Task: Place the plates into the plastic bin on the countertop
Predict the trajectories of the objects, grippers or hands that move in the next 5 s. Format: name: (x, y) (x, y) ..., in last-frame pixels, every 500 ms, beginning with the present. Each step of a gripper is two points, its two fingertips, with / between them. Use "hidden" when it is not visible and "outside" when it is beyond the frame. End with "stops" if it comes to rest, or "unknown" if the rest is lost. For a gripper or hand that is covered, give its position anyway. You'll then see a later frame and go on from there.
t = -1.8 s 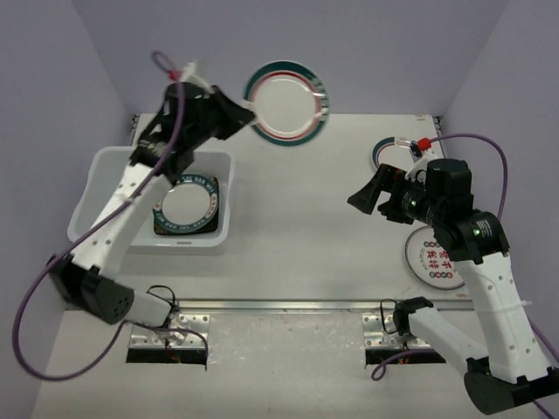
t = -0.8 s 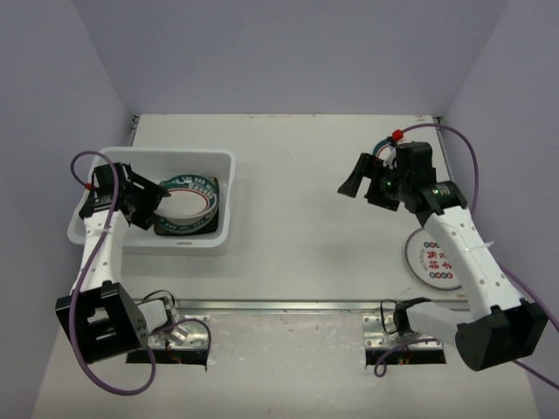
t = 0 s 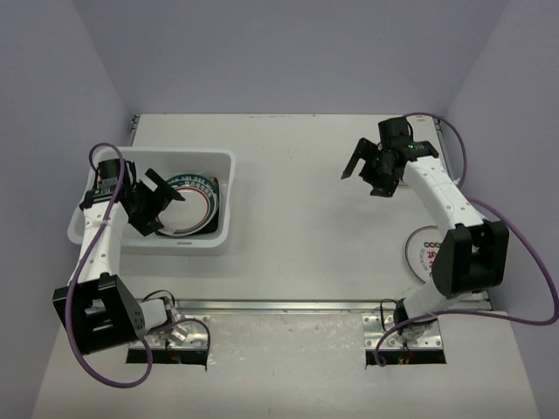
plate with green and red rim: (401, 161) (401, 161) (399, 158) (397, 155) (384, 147) (314, 151) (241, 166) (181, 185) (178, 191) (184, 195) (185, 201)
robot's left gripper: (163, 223)/(183, 200) (178, 195)/(203, 181) (182, 207)/(206, 194) (179, 203)/(204, 190) (179, 194)/(203, 180) (214, 170)/(236, 162) (229, 163)/(229, 163) (169, 198)/(169, 198) (164, 208)/(164, 207) (170, 219)/(178, 198) (163, 220)/(180, 195)
robot's right gripper: (345, 177)/(370, 192) (374, 170)/(388, 192) (387, 170)/(387, 192) (393, 172)/(392, 177) (384, 164)/(384, 164) (299, 163)/(299, 163) (285, 180)/(285, 180) (306, 190)/(329, 197) (315, 205)/(338, 210) (320, 209)/(344, 212) (320, 204)/(344, 208)

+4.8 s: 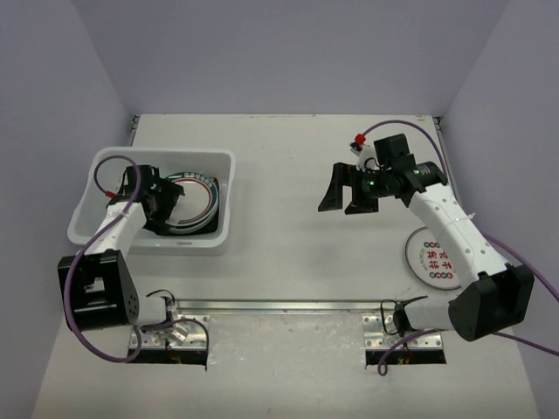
white plate with red characters: (439, 258) (439, 258) (439, 258) (439, 258) (439, 257) (439, 254) (390, 200) (201, 134) (180, 170) (183, 197) (184, 201)
robot's left gripper: (169, 223)/(182, 196) (160, 224)/(181, 202) (228, 168)/(255, 160) (348, 239)/(372, 236) (403, 246)/(421, 240) (410, 245)/(410, 245) (372, 202)/(372, 202) (164, 130)/(164, 130) (163, 203)/(163, 203) (153, 217)/(169, 190) (150, 214)/(173, 191)
robot's right gripper: (320, 209)/(344, 212) (323, 189)/(347, 192) (336, 170)/(363, 175) (378, 183)/(401, 189) (376, 202)/(399, 214) (381, 199)/(405, 213) (376, 194)/(402, 206) (351, 163)/(380, 172) (342, 173)/(370, 178) (344, 174)/(373, 177) (350, 174)/(381, 175)

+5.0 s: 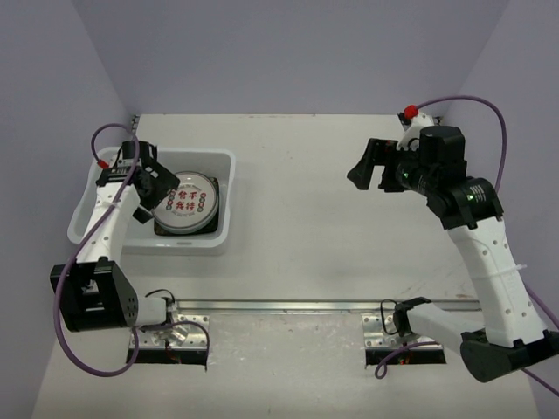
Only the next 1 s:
robot's left gripper: (150, 214)/(173, 191) (148, 172)/(184, 161) (96, 221)/(138, 211)
robot's right gripper: (350, 174)/(381, 175) (375, 174)/(411, 171) (397, 229)/(435, 223)

